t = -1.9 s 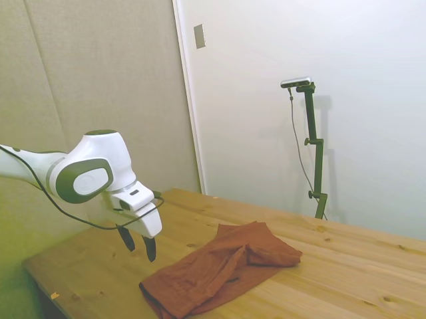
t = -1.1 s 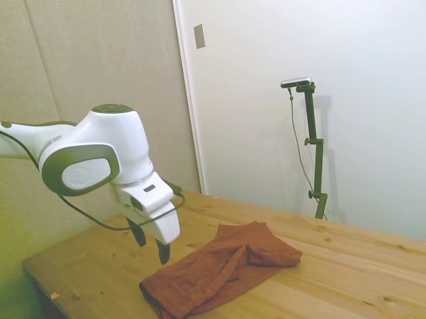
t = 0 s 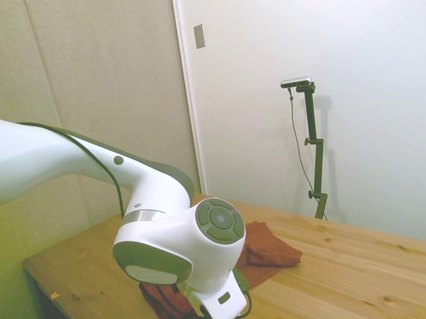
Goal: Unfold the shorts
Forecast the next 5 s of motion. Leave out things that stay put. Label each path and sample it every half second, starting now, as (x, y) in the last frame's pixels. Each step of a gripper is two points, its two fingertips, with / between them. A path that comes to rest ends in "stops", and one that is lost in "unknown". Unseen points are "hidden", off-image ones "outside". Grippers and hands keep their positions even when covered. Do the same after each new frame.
rust-brown shorts: (218, 268) (218, 268) (218, 268) (218, 268) (217, 268) (214, 267) (211, 267) stops
robot gripper: (168, 310)/(189, 318) (167, 307)/(182, 318) (171, 309)/(178, 315) (175, 306)/(179, 308) (173, 290)/(176, 292) (159, 263)/(163, 265) (147, 244)/(151, 245) (140, 238)/(144, 239) (136, 231)/(146, 234) (157, 223)/(171, 233) (212, 226)/(231, 237)

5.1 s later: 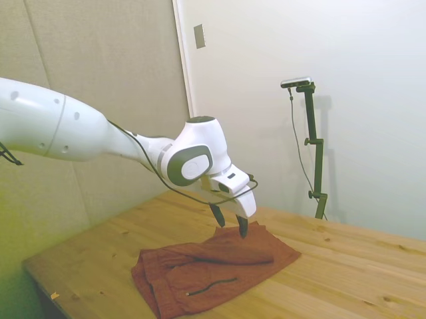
rust-brown shorts: (208, 268) (208, 268) (208, 268) (208, 268) (210, 269) (211, 270) (212, 269) (214, 264) (214, 259) (210, 255) (208, 254)
robot gripper: (223, 227)/(244, 238) (244, 243)/(261, 254) (255, 249)/(272, 263) (258, 249)/(273, 263) (261, 253)/(270, 262) (263, 256)/(267, 260) (256, 241)/(259, 243) (239, 209)/(242, 211) (226, 195)/(229, 196) (207, 191)/(210, 193) (198, 191)/(201, 192)

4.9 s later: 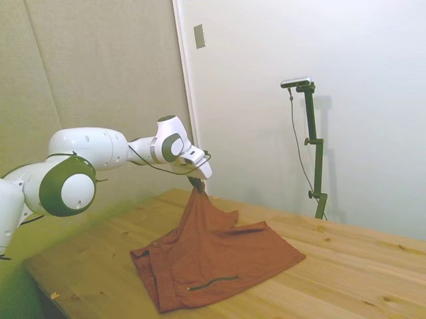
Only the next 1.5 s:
robot gripper: (198, 191)/(201, 192) (198, 191)/(202, 193) (196, 191)/(206, 193) (166, 195)/(182, 199)

